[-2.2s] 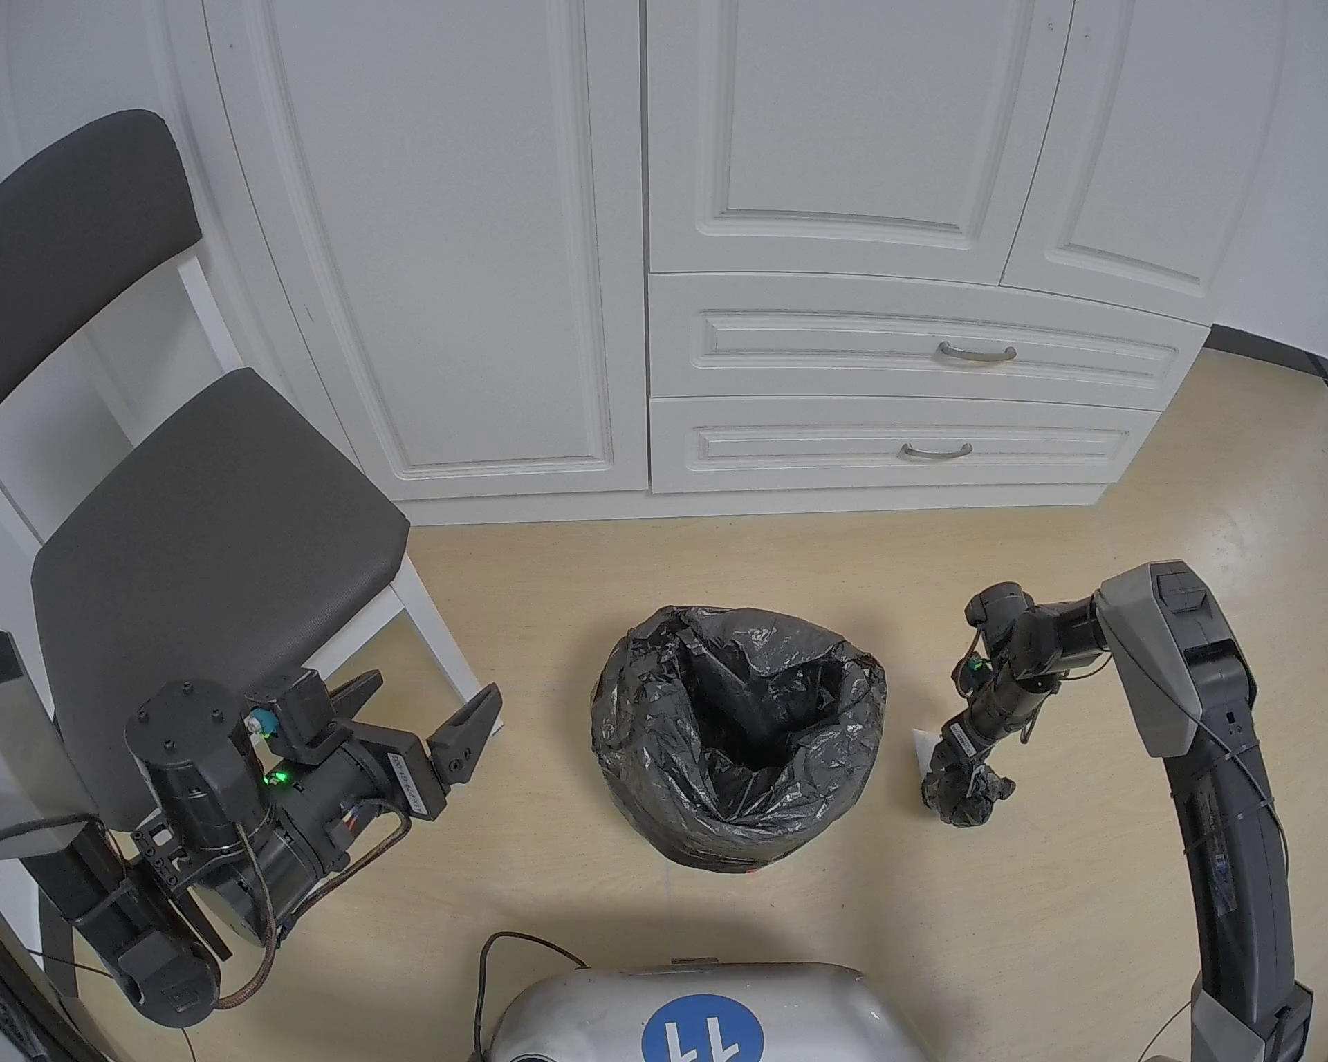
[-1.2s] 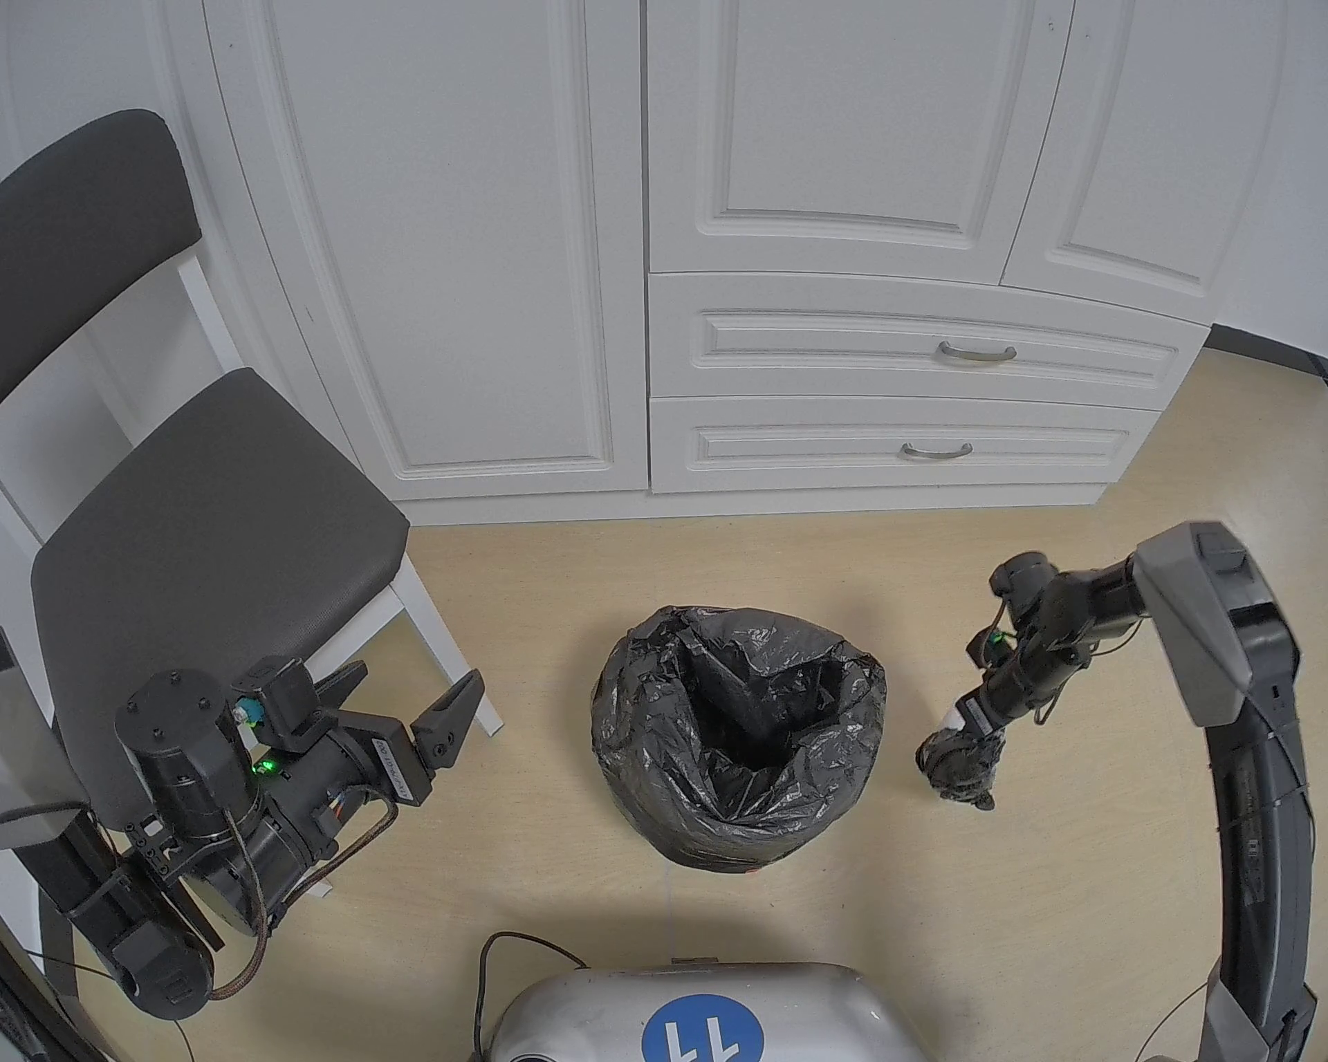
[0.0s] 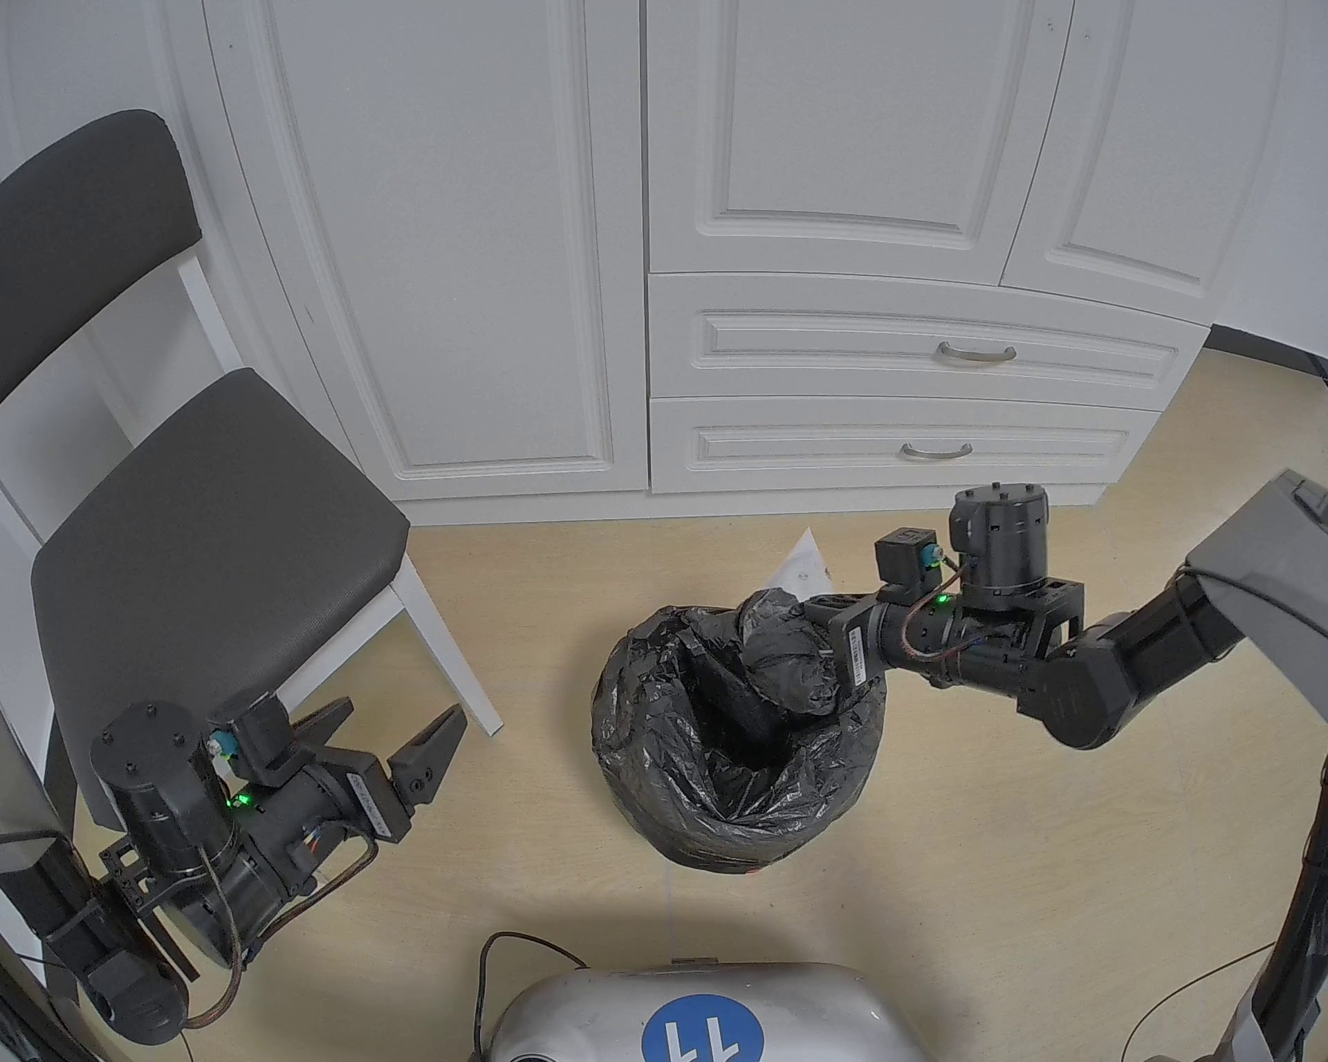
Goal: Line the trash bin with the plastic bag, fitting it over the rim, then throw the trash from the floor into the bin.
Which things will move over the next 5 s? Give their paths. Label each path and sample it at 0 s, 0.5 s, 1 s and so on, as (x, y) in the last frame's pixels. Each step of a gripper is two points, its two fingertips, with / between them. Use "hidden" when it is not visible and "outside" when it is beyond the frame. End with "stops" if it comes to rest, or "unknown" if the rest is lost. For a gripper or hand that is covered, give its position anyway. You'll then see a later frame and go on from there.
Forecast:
crumpled black and white trash: (791, 633) (770, 704) (754, 721) (739, 724) (728, 718) (740, 740) (743, 743) (746, 738) stops
robot's left gripper: (348, 705)/(456, 712) (311, 716)/(410, 710) (310, 718)/(408, 711) (308, 720)/(405, 709) (301, 720)/(395, 706) (300, 720)/(394, 705) (302, 726)/(394, 708) (294, 717)/(388, 698) (309, 714)/(408, 702) stops
robot's right gripper: (809, 608)/(813, 606) (781, 694)/(785, 692) (756, 749)/(760, 746) (743, 696)/(747, 695) (728, 661)/(732, 661) (746, 723)/(750, 723) (739, 710)/(743, 711) (762, 706)/(766, 708) (763, 704)/(767, 705) (758, 686)/(763, 687) (720, 667)/(801, 692)

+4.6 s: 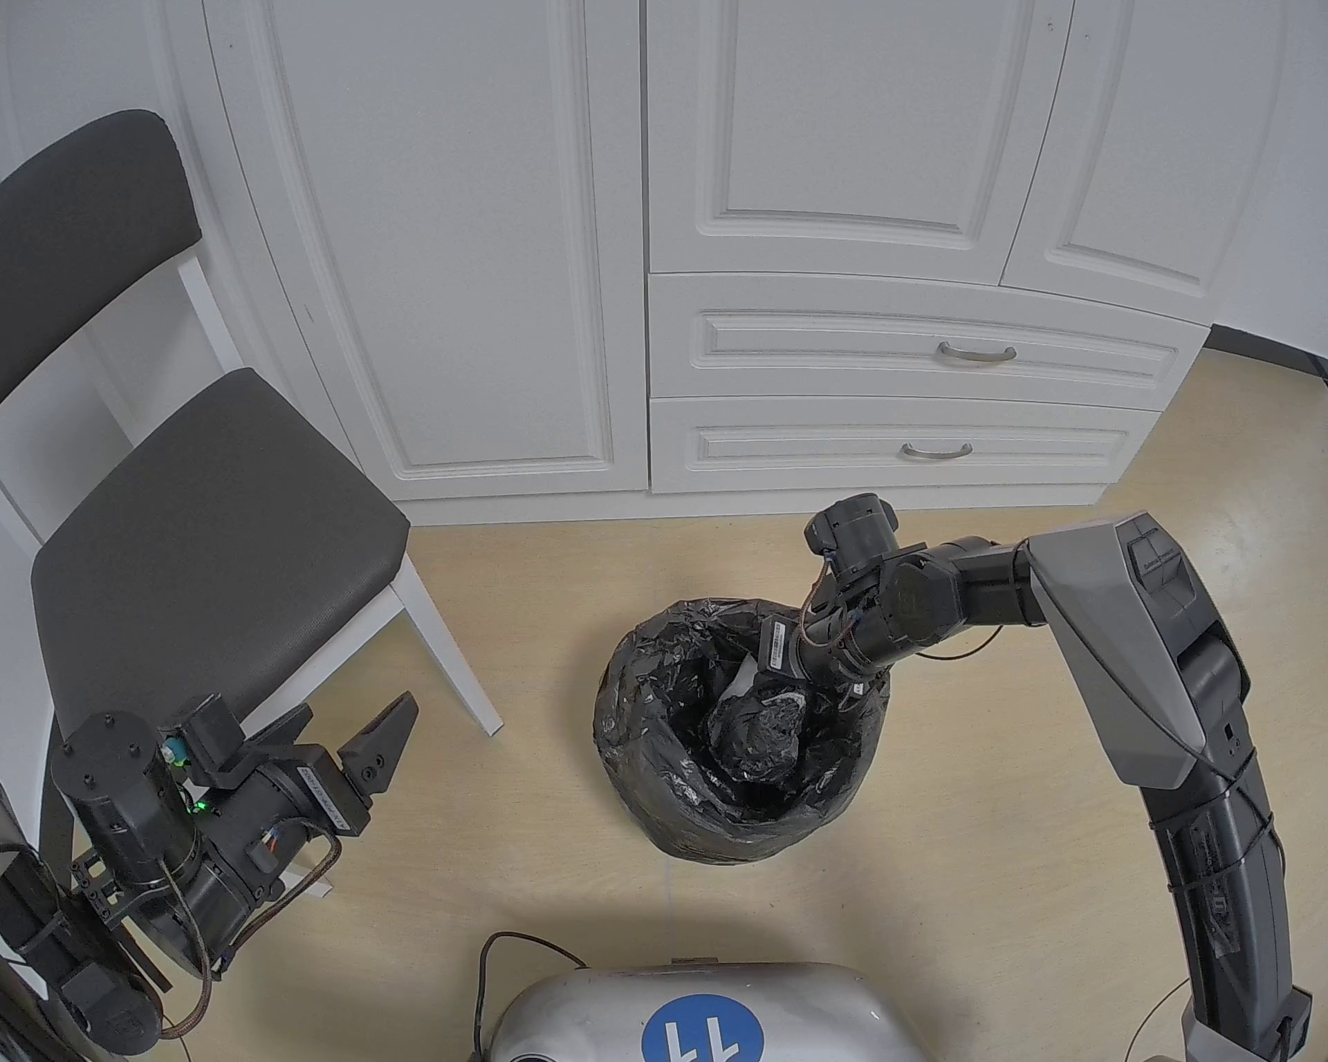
robot's left gripper: (308, 712)/(407, 700) (309, 714)/(408, 703) (315, 720)/(419, 715) (341, 685)/(462, 709) (188, 558)/(305, 567) (59, 523)/(163, 520) outside/(54, 663) outside outside outside/(49, 857) outside/(63, 866)
robot's right gripper: (757, 684)/(765, 686) (720, 663)/(801, 689) (770, 637)/(852, 657) (904, 666)/(993, 646) (1104, 453)/(1188, 465) outside outside outside outside outside outside

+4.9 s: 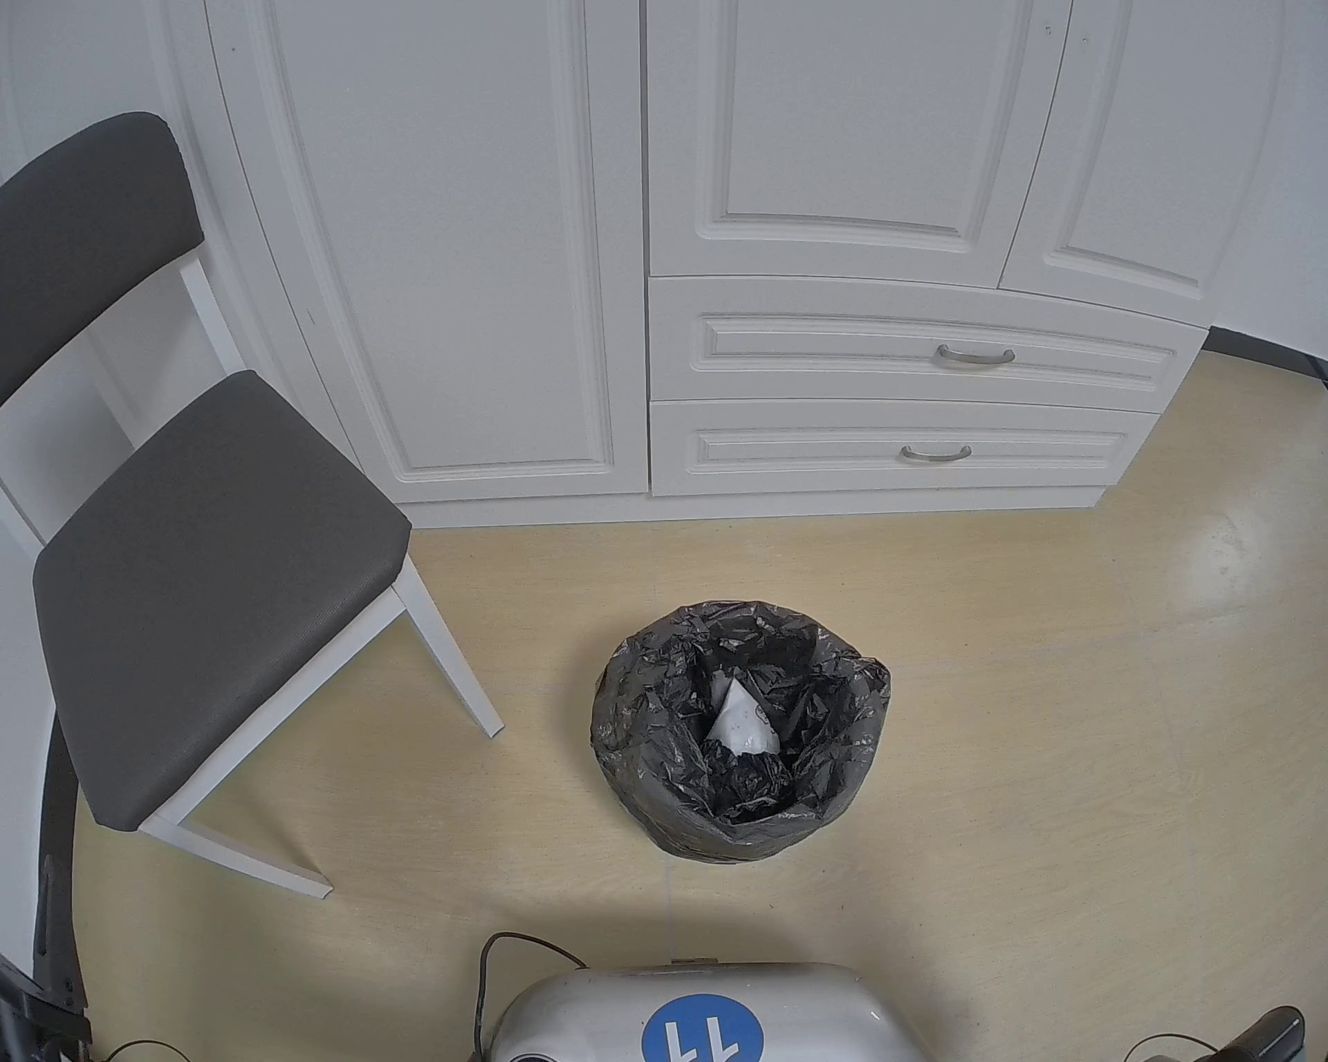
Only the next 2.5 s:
robot's left gripper: outside/(53, 860) (34, 874)/(121, 911) (43, 881)/(131, 919) (58, 890)/(154, 939) (62, 890)/(158, 942) (63, 890)/(162, 945)
robot's right gripper: outside (1294, 845)/outside (1260, 879)/outside (1252, 888)/(1327, 834) (1231, 910)/(1305, 856) (1233, 908)/(1304, 858)

